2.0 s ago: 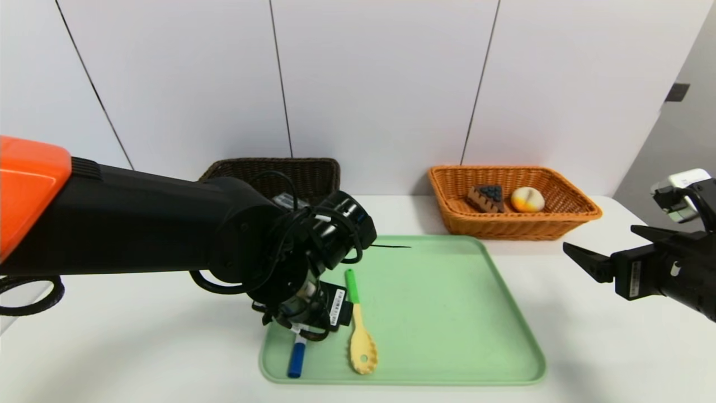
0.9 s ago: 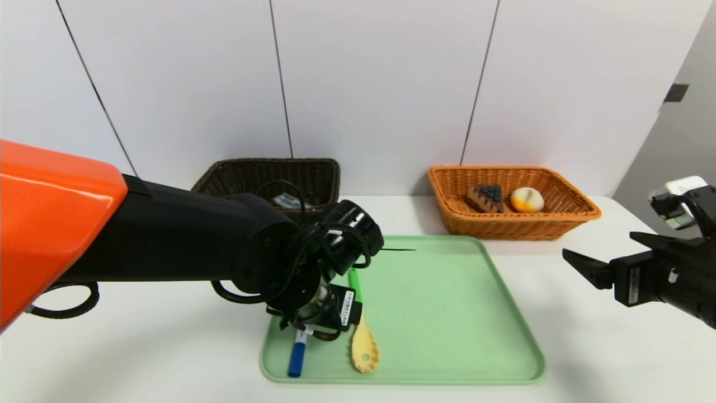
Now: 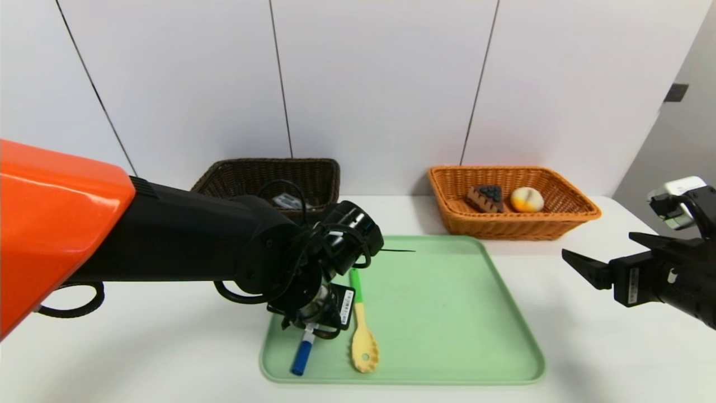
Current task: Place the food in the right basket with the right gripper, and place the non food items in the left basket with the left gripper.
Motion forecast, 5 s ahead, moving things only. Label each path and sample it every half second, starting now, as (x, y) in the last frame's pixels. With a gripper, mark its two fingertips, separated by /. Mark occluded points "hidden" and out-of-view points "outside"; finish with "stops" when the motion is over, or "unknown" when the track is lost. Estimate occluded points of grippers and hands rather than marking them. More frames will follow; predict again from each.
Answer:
white marker with blue cap: (309, 332) (303, 302) (292, 191) (272, 117) (253, 132) (244, 149) (245, 164) (271, 185) (280, 189) (280, 189) hidden
left gripper: (307, 316)/(319, 319) (300, 287)/(313, 290) (288, 178)/(302, 181) (267, 113)/(279, 115) (249, 129)/(260, 131) (240, 147)/(251, 149) (235, 157)/(249, 160) (220, 152)/(255, 156) (235, 133)/(282, 141) (268, 169)/(330, 181) (286, 227)/(355, 238)
right gripper: (562, 252)/(629, 234) (561, 257)/(628, 239) (561, 261)/(627, 244) (562, 253)/(629, 237) (564, 227)/(633, 211) (566, 214)/(636, 199) (566, 214)/(636, 198) (564, 215)/(635, 199) stops

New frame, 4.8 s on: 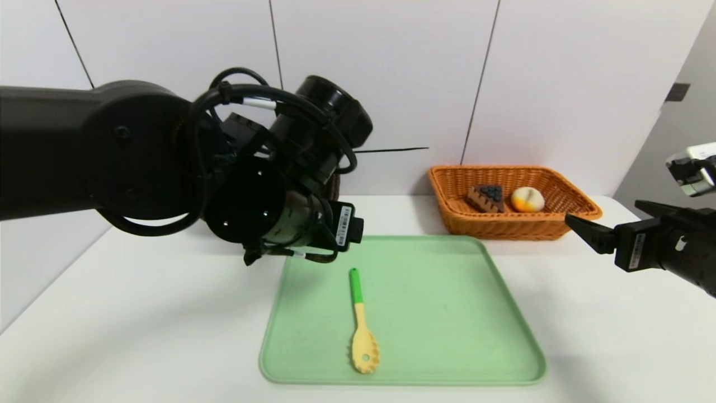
yellow pasta spoon with green handle: (360, 324) (360, 324) (360, 324) (360, 324) (360, 324) (360, 324) (359, 323) (349, 324) (335, 314) (298, 243) (254, 160)
left gripper: (279, 216)/(350, 229) (297, 243)/(363, 251) (315, 270)/(376, 273) (329, 291)/(385, 291) (327, 293)/(382, 293) (327, 295)/(380, 295) (333, 295)/(371, 295) (338, 296)/(356, 296) (333, 284)/(345, 284) (297, 209)/(309, 209) (253, 131)/(265, 131)
right gripper: (565, 217)/(635, 203) (564, 221)/(634, 207) (563, 225)/(633, 211) (562, 229)/(632, 214) (562, 231)/(631, 216) (563, 230)/(632, 216) (563, 233)/(631, 219) (564, 235)/(633, 221) (565, 238)/(634, 224) (563, 242)/(633, 228) (562, 245)/(630, 230)

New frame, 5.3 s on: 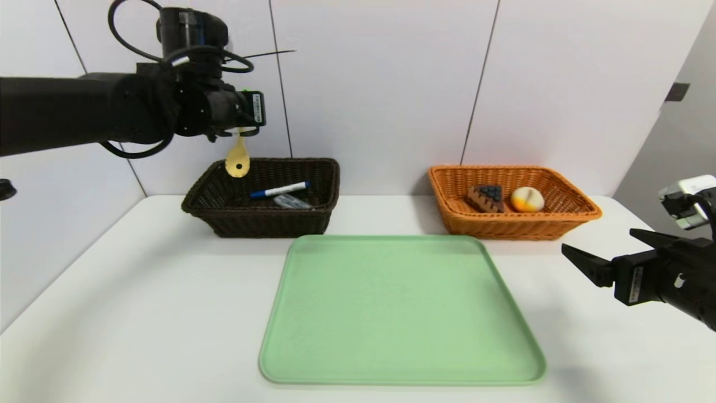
yellow pasta spoon with green handle: (241, 134) (251, 156) (251, 171) (245, 172) (240, 174) (237, 176) stops
left gripper: (236, 113)/(247, 113) (244, 142)/(255, 142) (245, 160)/(256, 160) (228, 157)/(255, 156) (207, 145)/(246, 144) (189, 129)/(227, 128) (170, 113)/(208, 112) (126, 153)/(153, 150) outside outside outside
right gripper: (562, 246)/(630, 231) (562, 252)/(629, 235) (561, 252)/(630, 235) (560, 253)/(629, 236) (561, 244)/(631, 227) (563, 225)/(634, 208) (565, 206)/(637, 189) (604, 200)/(686, 185) outside outside outside

